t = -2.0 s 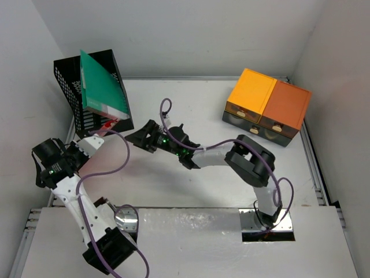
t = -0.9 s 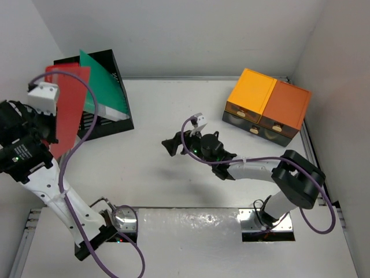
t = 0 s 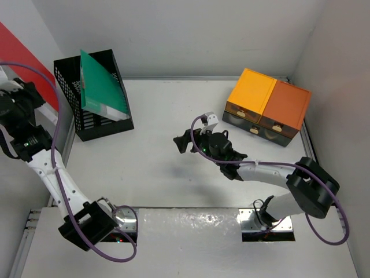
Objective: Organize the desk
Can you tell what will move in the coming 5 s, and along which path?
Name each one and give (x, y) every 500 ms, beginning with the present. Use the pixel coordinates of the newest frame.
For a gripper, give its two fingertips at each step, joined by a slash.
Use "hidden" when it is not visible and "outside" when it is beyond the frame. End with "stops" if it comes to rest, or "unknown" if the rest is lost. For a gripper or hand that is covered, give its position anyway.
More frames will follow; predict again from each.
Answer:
red folder: (22, 72) (34, 61) (48, 62) (52, 74) (62, 80) (67, 85) (69, 88) (71, 90) (69, 85) (69, 79) (67, 72)
robot's left gripper: (27, 82)/(30, 81) (40, 84)/(44, 83) (60, 82)/(63, 81) (59, 90)/(61, 89) (69, 96)/(72, 95) (68, 91)/(73, 90) (68, 88)/(71, 87) (57, 76)/(69, 73) (57, 64)/(59, 64) (59, 68)/(60, 68) (54, 60)/(55, 59)
robot's right gripper: (175, 138)/(191, 133) (182, 132)/(201, 129) (187, 131)/(206, 128) (189, 129)/(209, 127) (190, 132)/(210, 129) (196, 132)/(216, 130) (197, 131)/(217, 129) stops

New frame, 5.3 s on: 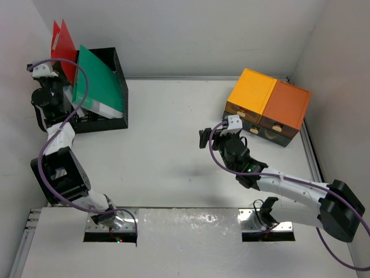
red folder: (66, 67) (68, 74) (69, 81) (73, 82) stops
green folder: (98, 86) (98, 85) (99, 85) (98, 85) (98, 85) (98, 85) (98, 85) (99, 83) (100, 79) (102, 78) (105, 80)
robot's left gripper: (56, 60)/(57, 59) (61, 66)/(62, 66) (51, 72)/(68, 70) (28, 40)/(49, 39) (60, 80)/(80, 82) (70, 83)/(81, 84) (71, 86)/(81, 86) (79, 99)/(84, 99) (81, 90)/(81, 90) (86, 80)/(87, 80) (84, 82)/(99, 83)
robot's right gripper: (200, 130)/(222, 128) (201, 130)/(222, 128) (201, 130)/(222, 128) (203, 134)/(224, 131) (204, 143)/(224, 138) (206, 150)/(226, 142) (209, 149)/(229, 142) (211, 149)/(231, 142) (212, 148)/(233, 142) stops

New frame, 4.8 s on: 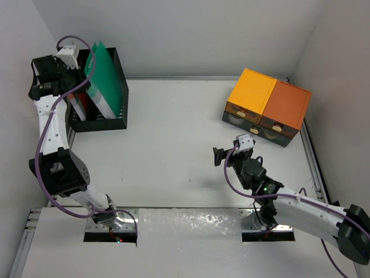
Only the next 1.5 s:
robot's left gripper: (87, 83)/(91, 83) (68, 74)/(94, 78) (81, 129)/(104, 137) (95, 165)/(115, 174)
robot's right gripper: (214, 147)/(234, 141) (215, 149)/(236, 144) (223, 151)/(245, 147) (238, 161)/(260, 162)

